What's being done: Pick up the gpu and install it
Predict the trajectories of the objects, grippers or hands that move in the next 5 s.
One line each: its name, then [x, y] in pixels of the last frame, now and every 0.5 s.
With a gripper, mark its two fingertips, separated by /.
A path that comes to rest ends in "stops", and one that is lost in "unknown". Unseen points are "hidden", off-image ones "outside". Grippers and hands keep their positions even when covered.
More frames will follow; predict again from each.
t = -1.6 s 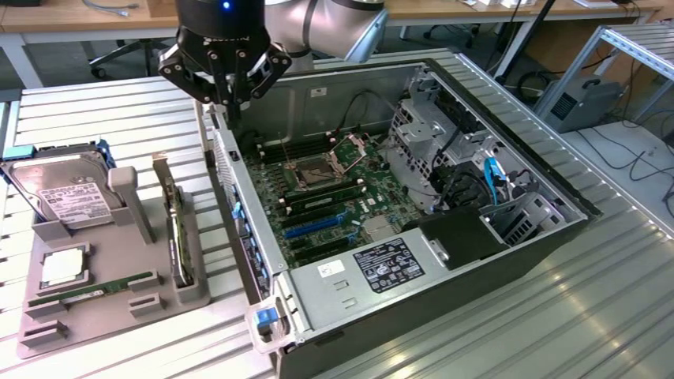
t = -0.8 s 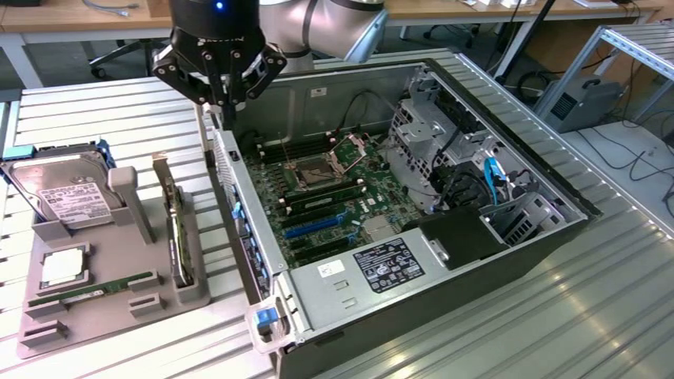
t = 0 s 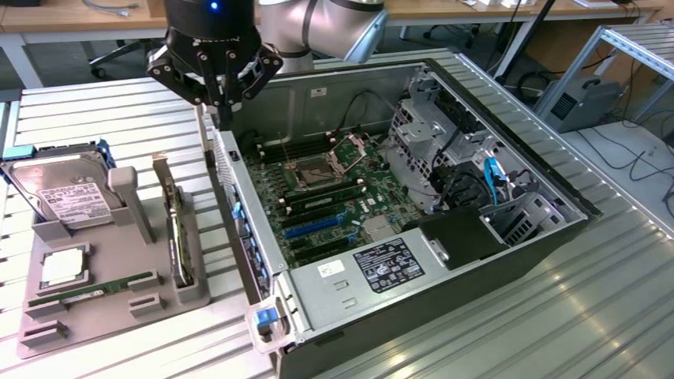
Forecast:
gripper: [227, 126]/[227, 126] [225, 126]/[225, 126] [223, 126]/[223, 126] [222, 126]/[221, 126] [221, 127]/[221, 127] [220, 127]/[220, 127] [219, 127]/[219, 127] [218, 127]/[217, 127] [216, 127]/[215, 128] stops

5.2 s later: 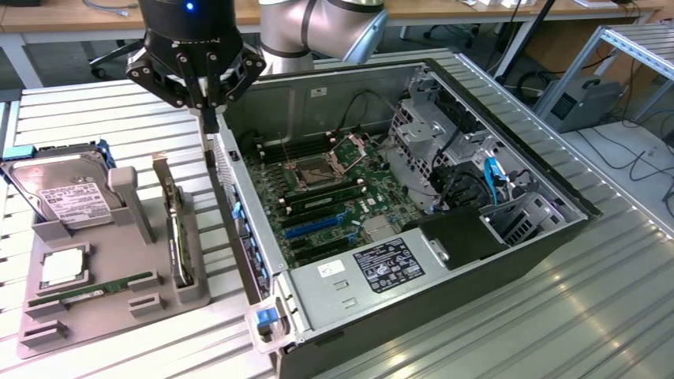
gripper: [212, 128]/[211, 128] [211, 129]/[210, 129] [210, 129]/[209, 129] [208, 129]/[208, 129] [207, 129]/[206, 129] [204, 130]/[204, 130] [201, 130]/[201, 130] [199, 131]/[198, 131] [196, 131]/[196, 131] stops

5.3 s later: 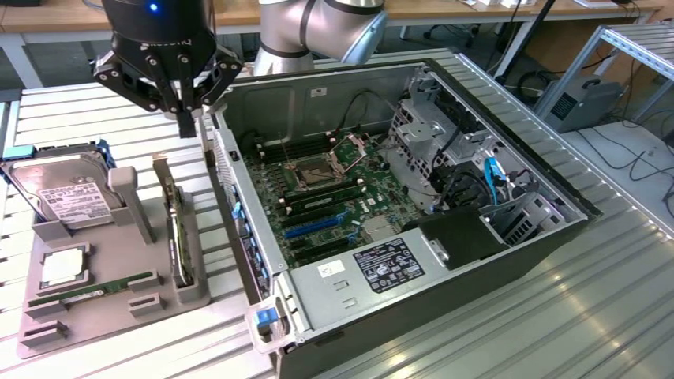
gripper: [190, 132]/[189, 132] [187, 133]/[187, 133] [185, 133]/[184, 133] [182, 134]/[182, 134] [180, 134]/[179, 134] [176, 135]/[175, 135] [174, 135]/[173, 135] [166, 136]/[166, 136] [149, 139]/[149, 139] [150, 144]/[150, 144] [151, 148]/[150, 148]

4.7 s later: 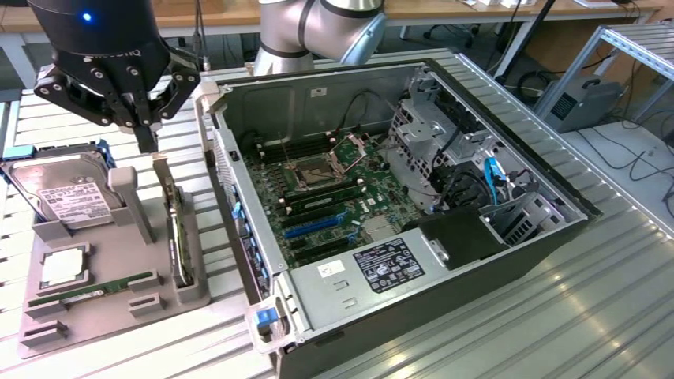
gripper: [150, 146]/[150, 146] [151, 148]/[150, 148] [151, 149]/[150, 149] [151, 151]/[151, 151] [152, 152]/[151, 152] [152, 154]/[151, 154] [152, 156]/[152, 156] [153, 157]/[152, 157] stops

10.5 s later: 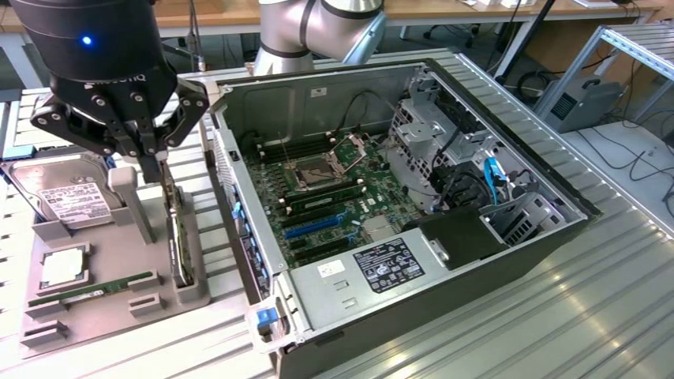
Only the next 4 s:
gripper: [156, 176]/[156, 176] [157, 178]/[156, 178] [157, 179]/[156, 179] [157, 180]/[156, 181] [157, 181]/[157, 181] [157, 181]/[157, 181] [157, 181]/[157, 181] [161, 181]/[153, 182] [171, 178]/[142, 184]

